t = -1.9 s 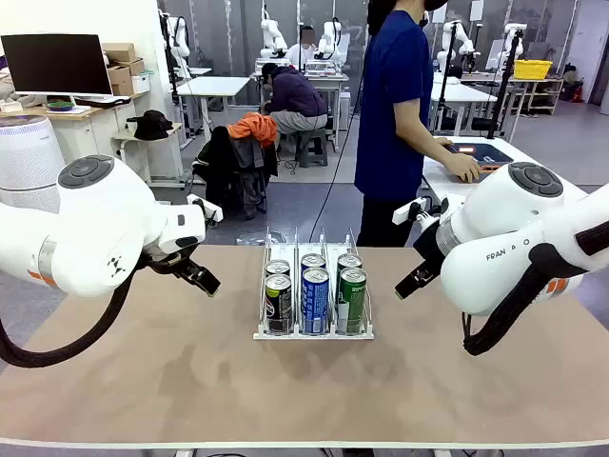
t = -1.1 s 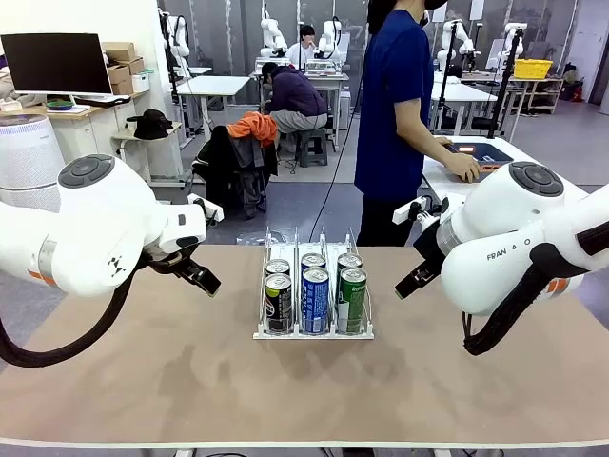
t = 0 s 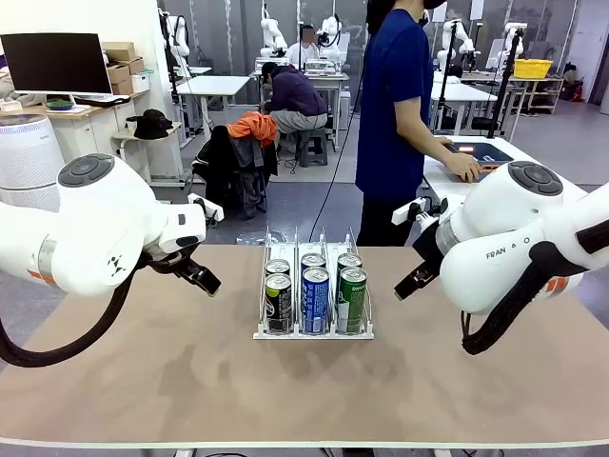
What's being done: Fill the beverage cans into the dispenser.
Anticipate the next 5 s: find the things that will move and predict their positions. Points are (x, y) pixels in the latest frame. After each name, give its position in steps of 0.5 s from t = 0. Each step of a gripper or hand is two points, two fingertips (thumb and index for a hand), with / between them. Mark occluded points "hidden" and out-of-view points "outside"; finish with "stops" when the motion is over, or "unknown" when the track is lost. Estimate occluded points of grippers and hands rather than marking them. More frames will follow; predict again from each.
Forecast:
robot's left gripper: (212, 293)/(182, 274) (213, 280)/(187, 264) (204, 242)/(185, 230) (199, 230)/(182, 217) (185, 221)/(182, 211) (154, 179)/(157, 167) (158, 154)/(151, 137) stops
robot's right gripper: (427, 273)/(399, 293) (424, 260)/(396, 274) (423, 231)/(404, 238) (432, 217)/(416, 225) (438, 193)/(425, 201) (454, 137)/(441, 146) (464, 110)/(449, 122) (465, 109)/(448, 121) (470, 104)/(452, 118) (488, 84)/(469, 94) (497, 70)/(478, 80)

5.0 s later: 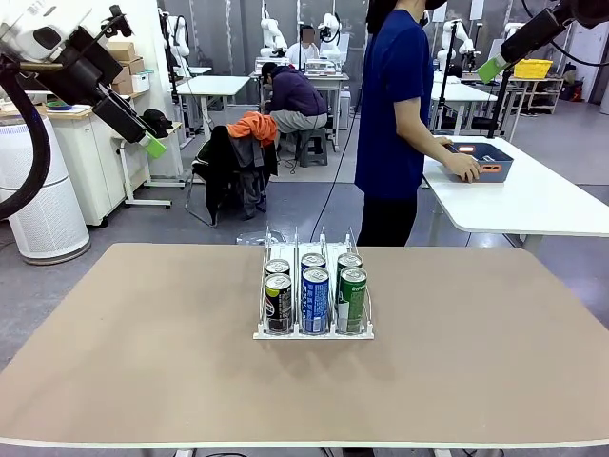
robot's left gripper: (160, 154)/(152, 137) (161, 141)/(150, 127) (165, 93)/(149, 85) (156, 71)/(140, 62) stops

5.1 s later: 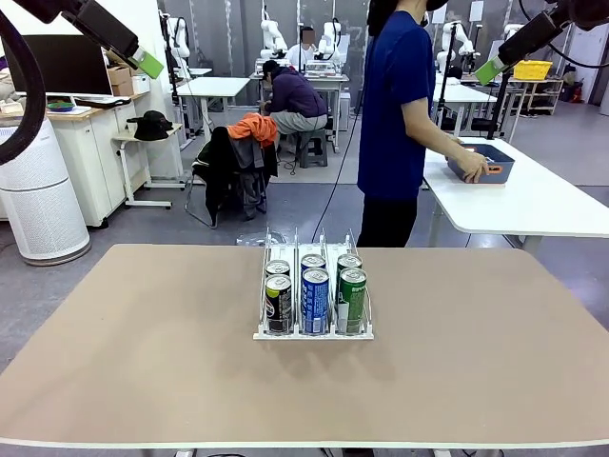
blue Pocari Sweat can: (484, 163) hidden hidden hidden (407, 134) (362, 144) (338, 148) (314, 151) (306, 151) (301, 150) (299, 149)
grey-blue plastic basket: (481, 163) (485, 135) (465, 132) (439, 136) (414, 139) (369, 150) (346, 153) (323, 157) (314, 158) (309, 157) (306, 156)
hand on the left: (486, 159)/(488, 173) (494, 130)/(495, 143) (463, 126)/(463, 140) (423, 130)/(421, 144) (383, 133)/(380, 148) (337, 136)/(332, 149) (318, 131)/(314, 142) (300, 126)/(295, 136) (294, 130)/(293, 139) (292, 137)/(296, 146) (291, 140)/(298, 148)
hand on the right: (458, 143)/(464, 148) (460, 116)/(468, 119) (451, 113)/(460, 115) (439, 117)/(450, 116) (426, 120)/(441, 118) (395, 129)/(411, 133) (379, 132)/(394, 143) (363, 135)/(377, 153) (356, 134)/(370, 154) (351, 133)/(366, 153) (349, 132)/(364, 152)

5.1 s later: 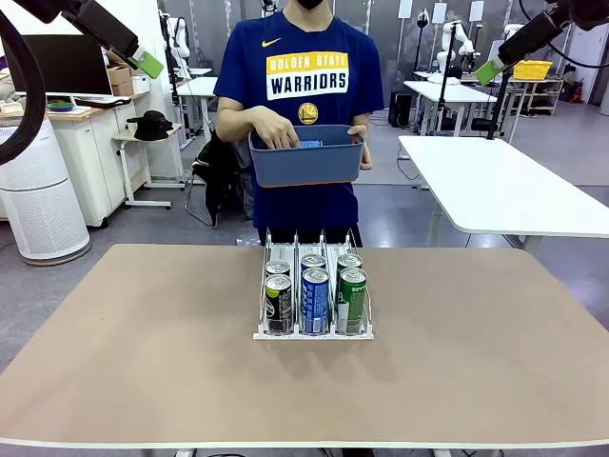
blue Pocari Sweat can: (299, 149) (305, 151) (304, 141) (259, 102) (199, 119) (194, 129) (193, 131) (191, 130) (187, 132) stops
hand on the left: (291, 139)/(298, 148) (296, 143)/(302, 154) (296, 134)/(304, 148) (258, 100)/(255, 112) (215, 118)/(184, 132) (216, 128)/(177, 142) (217, 130)/(175, 145) (216, 131)/(173, 145) (213, 134)/(169, 144) stops
hand on the right: (349, 131)/(364, 152) (357, 136)/(372, 154) stops
robot's left gripper: (157, 71)/(141, 62) (157, 71)/(141, 62) (157, 71)/(141, 62) (157, 71)/(141, 62) (157, 71)/(141, 62) (157, 71)/(141, 62) (157, 71)/(141, 62) (154, 90)/(138, 79) (150, 105)/(135, 86) (158, 108)/(146, 89) (160, 109)/(149, 87)

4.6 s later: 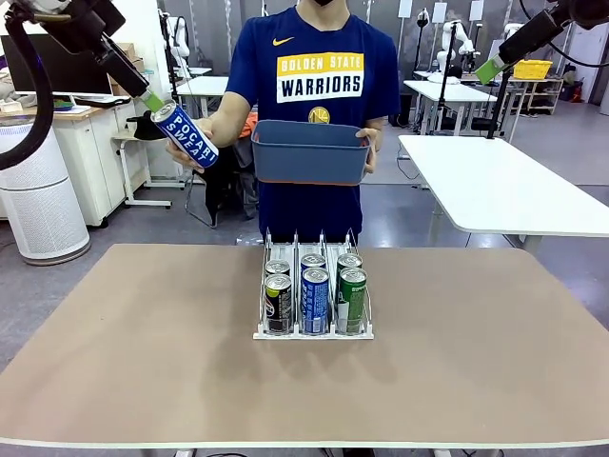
hand on the left: (211, 135)/(168, 146) (208, 133)/(165, 144) (205, 131)/(162, 142) (202, 129)/(159, 140) (202, 131)/(160, 142) (202, 132)/(160, 143) (202, 133)/(161, 145) (202, 134)/(160, 145) (202, 134)/(160, 145) (200, 133)/(159, 145) (197, 130)/(157, 146)
robot's left gripper: (158, 108)/(146, 88) (161, 112)/(152, 89) (167, 118)/(159, 96) (168, 128)/(161, 107) (169, 132)/(162, 112) (171, 131)/(165, 114) (171, 128)/(170, 124) (172, 132)/(167, 119) stops

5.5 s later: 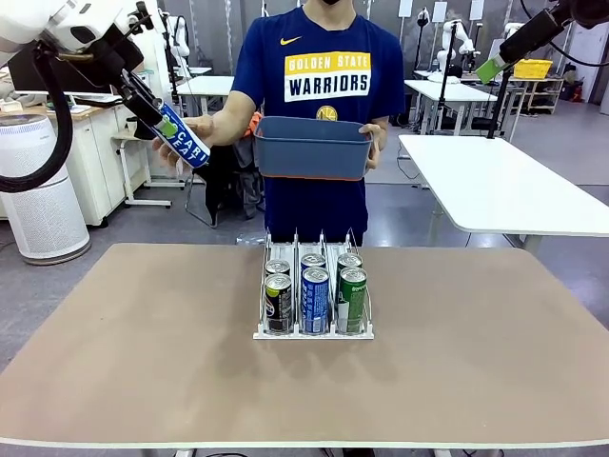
blue Pocari Sweat can: (180, 134) (180, 134) (180, 134) (180, 135) (182, 138) (192, 158) (201, 176) (207, 185) (223, 194) (252, 211) (266, 228)
hand on the left: (193, 127)/(154, 147) (187, 125)/(149, 151) (196, 136)/(176, 167) (220, 143)/(227, 177) (249, 126)/(252, 158) (260, 118)/(261, 150) (261, 119)/(261, 150) (262, 119)/(263, 152) (264, 120)/(265, 153) stops
hand on the right: (360, 130)/(374, 149) (354, 130)/(369, 150) (354, 128)/(370, 147) (359, 123)/(374, 143) (364, 120)/(376, 142) (365, 119)/(377, 140) (365, 120)/(377, 140) (364, 122)/(378, 141) stops
robot's left gripper: (172, 133)/(168, 120) (172, 134)/(168, 121) (172, 134)/(168, 121) (172, 132)/(169, 123) (174, 136)/(169, 124) (188, 151)/(179, 142) (214, 178)/(197, 172) (213, 180)/(197, 174) (222, 186)/(207, 180) (260, 196)/(239, 189) (276, 219)/(255, 211)

